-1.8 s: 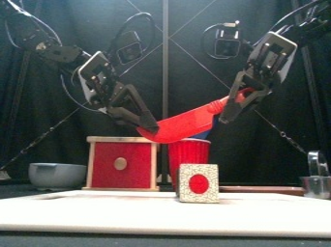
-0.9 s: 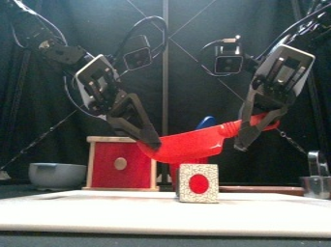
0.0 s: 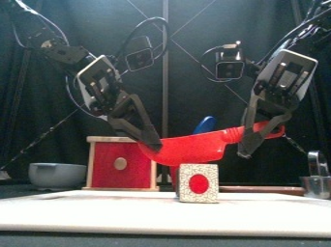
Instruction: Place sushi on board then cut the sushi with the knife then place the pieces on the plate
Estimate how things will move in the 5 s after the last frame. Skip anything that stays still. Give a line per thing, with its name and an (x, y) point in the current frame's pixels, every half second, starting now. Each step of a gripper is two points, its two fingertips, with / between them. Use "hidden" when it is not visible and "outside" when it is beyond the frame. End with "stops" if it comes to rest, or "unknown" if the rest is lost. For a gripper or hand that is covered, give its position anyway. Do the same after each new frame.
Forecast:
red plastic knife: (207, 145) (208, 148) (208, 146) (208, 145) (208, 143) (209, 145) (210, 150) (211, 161) (211, 172) (210, 161) (211, 143)
left gripper: (159, 150)/(158, 146) (159, 152)/(157, 148) (159, 151)/(158, 147) (160, 150)/(159, 147) (161, 150)/(159, 146) (160, 150)/(159, 147) (161, 153)/(159, 149) (160, 162)/(159, 159) (160, 172)/(158, 169) (161, 160)/(159, 157) (161, 142)/(160, 139)
right gripper: (245, 158)/(241, 155) (246, 163)/(242, 160) (246, 161)/(242, 158) (247, 158)/(242, 155) (247, 156)/(242, 153) (247, 160)/(242, 157) (248, 164)/(243, 161) (248, 179)/(244, 176) (249, 191)/(245, 188) (247, 180)/(243, 177) (249, 162)/(245, 159)

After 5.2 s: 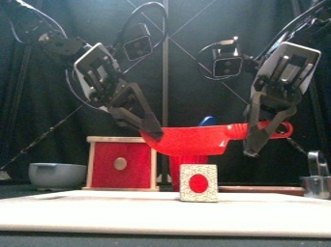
red plastic knife: (212, 138) (212, 146) (212, 157) (213, 169) (214, 161) (216, 140) (218, 144) (221, 148) (221, 169) (219, 170) (212, 148)
left gripper: (161, 138)/(159, 134) (159, 148)/(158, 145) (158, 160)/(157, 157) (157, 172)/(155, 168) (156, 161)/(155, 158) (158, 138)/(156, 134) (158, 143)/(156, 139) (158, 148)/(156, 144) (153, 170)/(152, 166) (148, 172)/(147, 168) (147, 145)/(148, 142)
right gripper: (251, 156)/(247, 153) (253, 163)/(248, 160) (255, 175)/(250, 172) (258, 189)/(253, 186) (260, 181)/(255, 178) (262, 163)/(256, 160) (267, 167)/(261, 164) (272, 171)/(266, 168) (274, 193)/(268, 189) (279, 195)/(272, 192) (268, 168)/(261, 165)

